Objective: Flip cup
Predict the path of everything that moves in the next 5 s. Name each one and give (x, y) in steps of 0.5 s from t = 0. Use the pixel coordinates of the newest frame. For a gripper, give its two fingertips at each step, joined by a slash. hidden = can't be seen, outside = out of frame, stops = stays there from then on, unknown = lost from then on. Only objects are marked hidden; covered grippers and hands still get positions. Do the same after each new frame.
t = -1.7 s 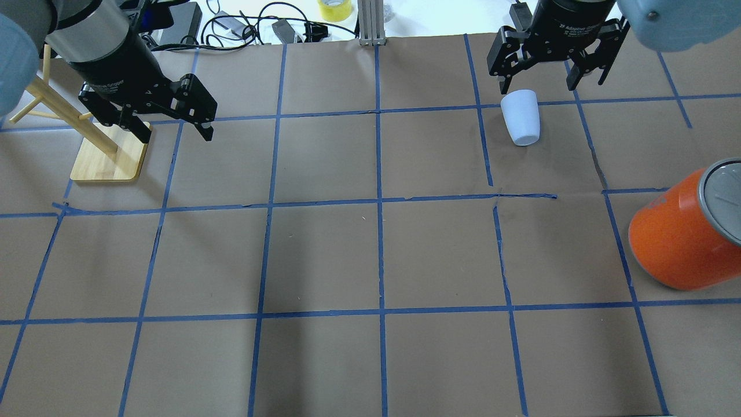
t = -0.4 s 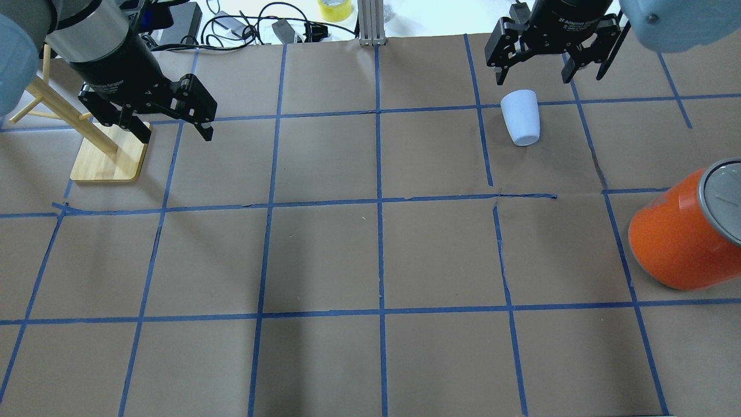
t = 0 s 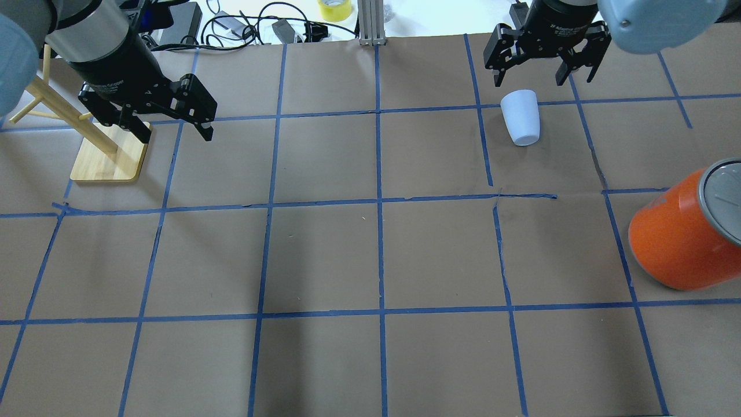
pale blue cup: (521, 117) (521, 117) (521, 117) (521, 117) (520, 118) (519, 120) (518, 122) (522, 119) (527, 116) (524, 114) (497, 116)
robot's right gripper: (500, 81)/(556, 80) (509, 73)/(556, 73) (505, 86)/(547, 86) (506, 97)/(546, 97) (502, 103)/(541, 102) (498, 113)/(535, 110) (498, 117)/(532, 114) (509, 119)/(531, 117) (518, 114)/(527, 114) (516, 111)/(525, 111) (488, 113)/(497, 112)

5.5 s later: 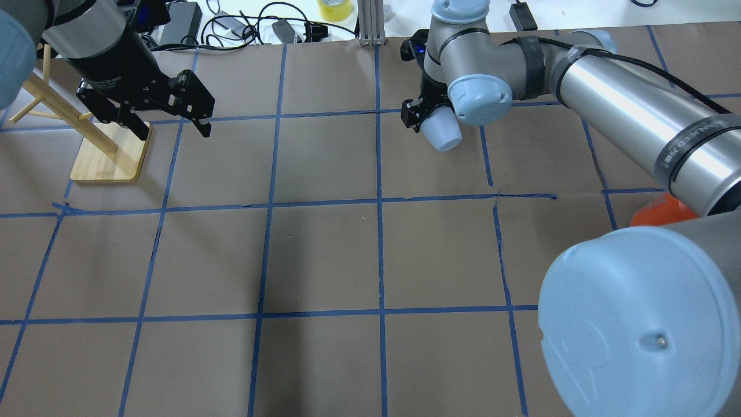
pale blue cup: (439, 127) (404, 141) (368, 154) (351, 171) (353, 184) (354, 186) (354, 188) stops
robot's left gripper: (150, 136)/(206, 133) (147, 135)/(204, 131) (148, 121)/(205, 118) stops
robot's right gripper: (430, 125)/(439, 121) (388, 139)/(395, 132) (360, 156)/(363, 147) (340, 181)/(340, 172) (347, 193)/(346, 184) (348, 194)/(347, 185) (347, 196)/(347, 187) (348, 198)/(347, 189) (347, 206)/(346, 181) (347, 211)/(345, 175) (345, 208)/(343, 171)

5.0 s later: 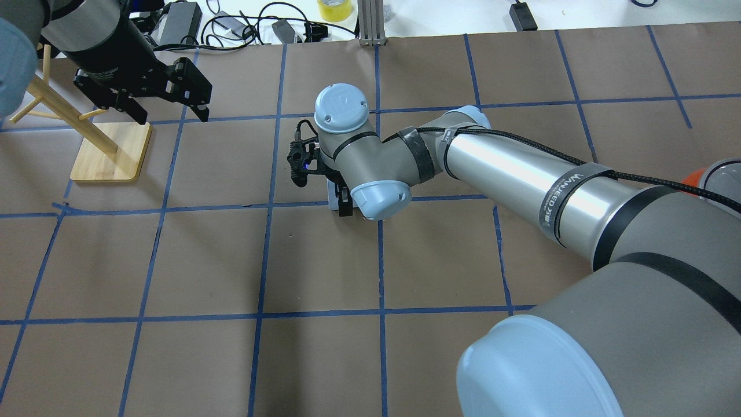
robot's right gripper: (345, 208)/(343, 172) (346, 201)/(346, 163) (369, 180)/(372, 140) (414, 151)/(427, 109) (448, 137)/(469, 95) (480, 123)/(515, 85) (509, 94)/(561, 65) (541, 75)/(604, 58) (547, 73)/(616, 66) (533, 75)/(603, 75) (525, 87)/(594, 87)

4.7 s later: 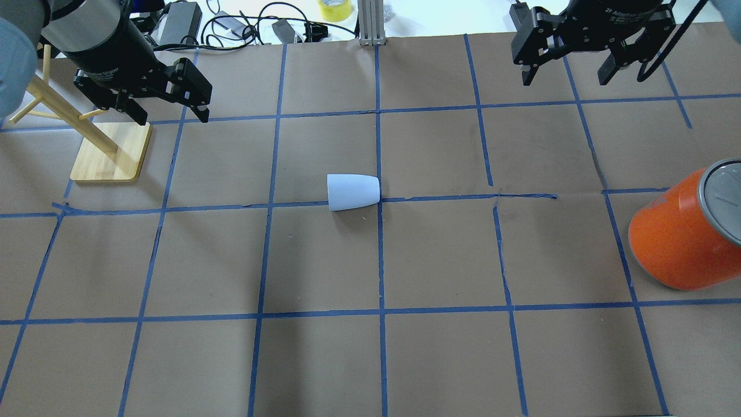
pale blue cup: (353, 192) (353, 192) (353, 192) (353, 192) (353, 192) (353, 192) (353, 192) (353, 192) (353, 192) (350, 188) (335, 171)
robot's left gripper: (148, 121)/(205, 118) (148, 121)/(205, 118) (148, 121)/(205, 118) (148, 121)/(205, 118) (165, 126)/(218, 122) (244, 147)/(283, 138) (293, 174)/(322, 160) (319, 189)/(343, 172) (331, 190)/(352, 175) (345, 183)/(350, 179) (345, 163)/(347, 161)
robot's right gripper: (528, 80)/(597, 79) (524, 90)/(592, 90) (523, 89)/(591, 91) (523, 90)/(591, 91) (522, 90)/(591, 92) (522, 91)/(590, 93) (522, 100)/(591, 101) (527, 114)/(594, 112) stops

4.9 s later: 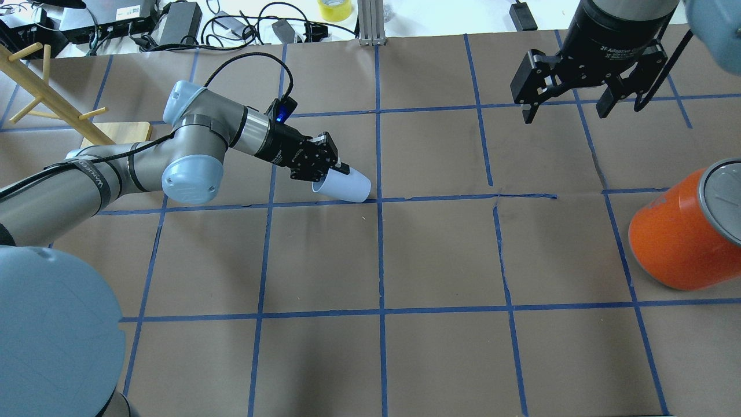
pale blue cup: (342, 183) (317, 141) (281, 113) (227, 117) (198, 129) (210, 137) stops
robot's left gripper: (345, 172)/(348, 170) (338, 136)/(341, 134) (288, 92)/(292, 91) (234, 115)/(238, 115) (212, 126)/(216, 126) (225, 133)/(228, 133) (220, 138)/(223, 138) (220, 136)/(224, 136) (205, 125)/(234, 128) (211, 109)/(254, 116) (209, 113)/(259, 123)

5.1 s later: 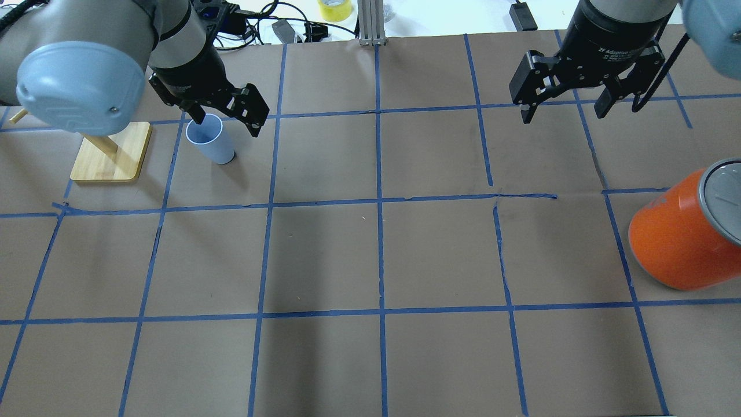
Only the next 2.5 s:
robot's left gripper: (204, 120)/(255, 131) (169, 129)/(224, 138) (156, 128)/(211, 136) (164, 127)/(220, 132) (158, 123)/(216, 126) (155, 121)/(214, 122)

